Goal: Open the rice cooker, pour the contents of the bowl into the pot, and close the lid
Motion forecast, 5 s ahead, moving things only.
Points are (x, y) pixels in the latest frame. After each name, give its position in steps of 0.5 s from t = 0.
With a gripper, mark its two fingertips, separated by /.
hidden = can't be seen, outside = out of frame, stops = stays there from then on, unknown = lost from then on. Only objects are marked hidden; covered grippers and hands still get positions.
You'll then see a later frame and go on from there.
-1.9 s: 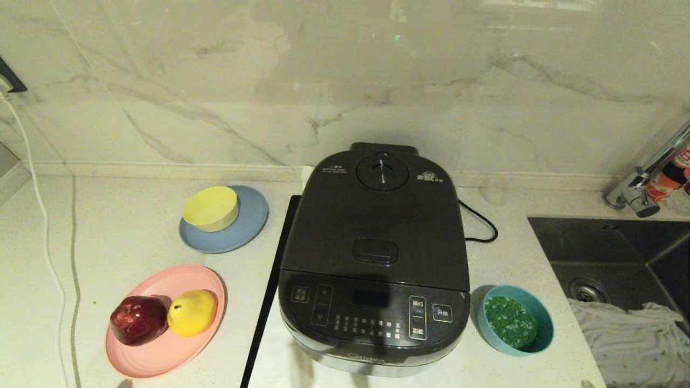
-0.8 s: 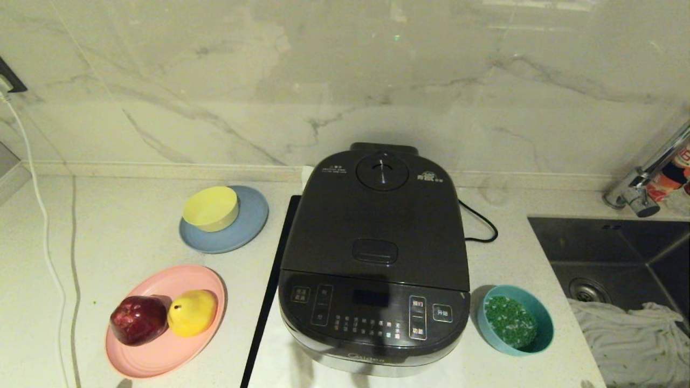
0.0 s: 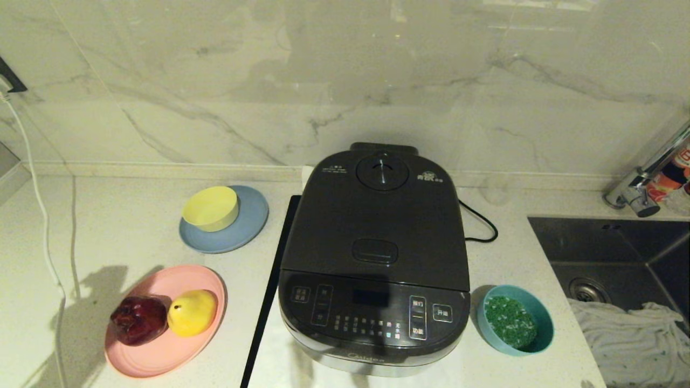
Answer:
left gripper: outside (231, 165)/(232, 170) (302, 186)/(303, 192) (345, 214)/(346, 221) (358, 232)/(359, 238) (364, 243)/(365, 250) (369, 246)/(370, 252) (373, 245)/(374, 251) (368, 248)/(369, 255) (362, 252)/(363, 258) (359, 254)/(361, 260)

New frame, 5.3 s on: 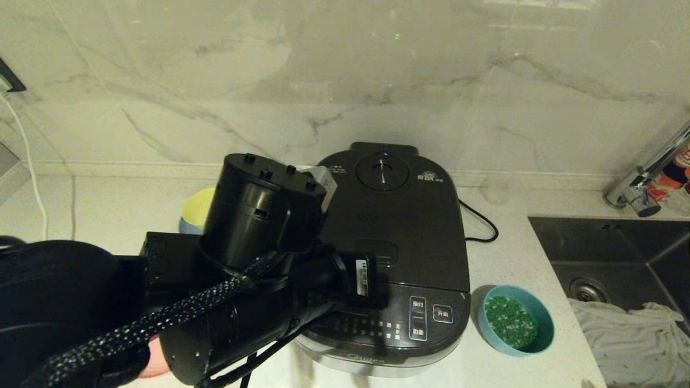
black rice cooker lid: (377, 218) (377, 217) (379, 212) (383, 197) (389, 147) (395, 93) (395, 95) (395, 95) (395, 93) (396, 84) (396, 74)
left gripper: (365, 252)/(367, 259) (371, 253)/(372, 260) (368, 236)/(369, 242) (363, 204)/(364, 211) (317, 126)/(319, 133) (253, 106)/(255, 115) (262, 199)/(263, 207) (336, 157)/(339, 164) (368, 112)/(371, 119) (385, 85)/(387, 91) (390, 78)/(392, 84)

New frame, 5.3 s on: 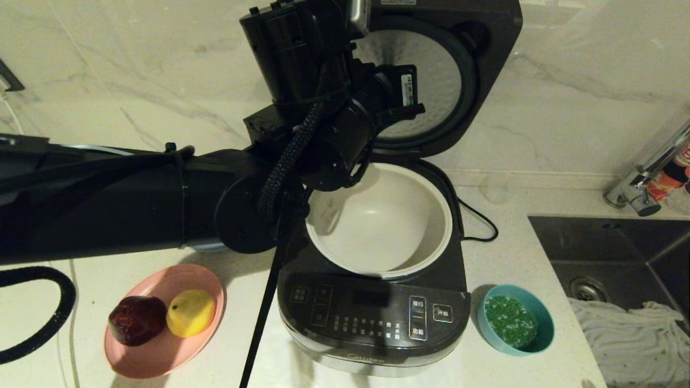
left gripper: (392, 74)/(395, 81) (386, 73)/(389, 80) (326, 98)/(328, 105) (119, 129)/(123, 136) outside outside outside outside outside outside outside

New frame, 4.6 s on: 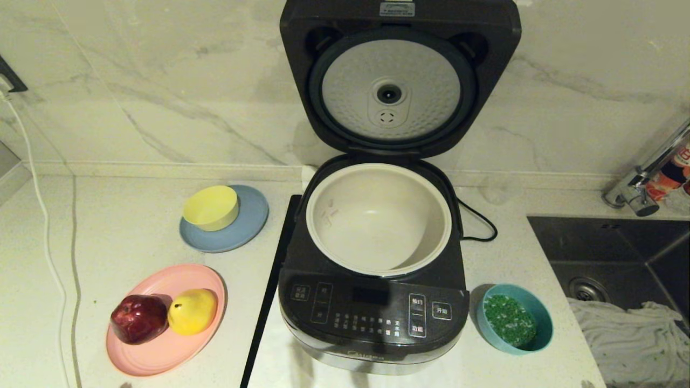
right gripper: outside outside outside outside outside (639, 210)/(639, 214) (630, 197)/(630, 202) (624, 191)/(624, 195) (622, 187)/(622, 191) (620, 183)/(620, 188) (615, 184)/(615, 188)

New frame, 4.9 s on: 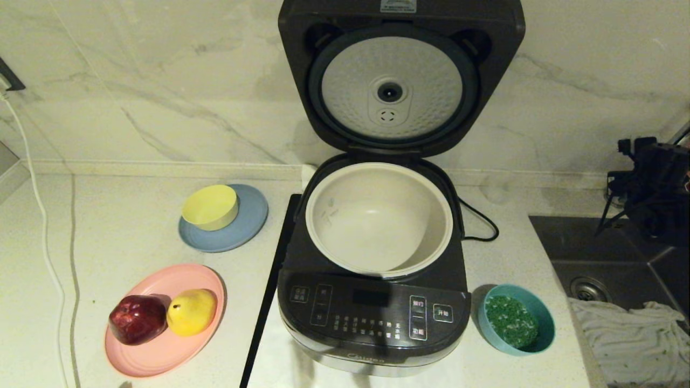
right gripper: (615, 183)/(615, 188) (615, 185)/(615, 189) (616, 187)/(616, 191) (618, 189)/(618, 193) (622, 191)/(622, 196) (619, 194)/(619, 198) (592, 228)/(592, 232) (559, 274)/(560, 279) (535, 288)/(535, 292) (524, 290)/(527, 295) (519, 293)/(530, 297)

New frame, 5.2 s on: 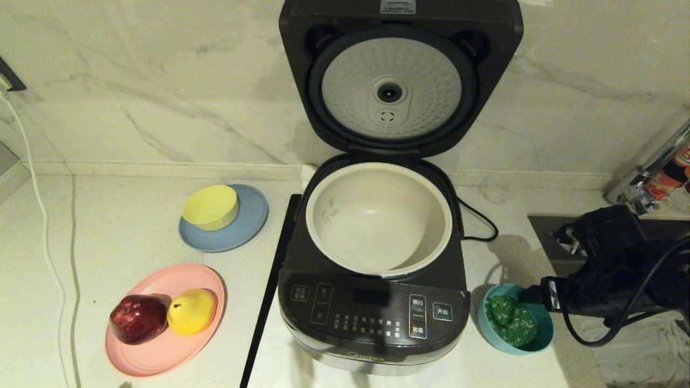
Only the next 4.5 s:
teal bowl of chopped greens: (514, 320) (517, 314) (520, 307) (525, 300) (545, 290) (591, 274) (648, 271) (688, 280) stops
right gripper: (517, 295)/(534, 299) (524, 297)/(536, 299) (530, 298)/(538, 300) (538, 295)/(544, 297) (562, 285)/(567, 287) (611, 273)/(617, 275) (673, 274)/(678, 276) outside outside outside

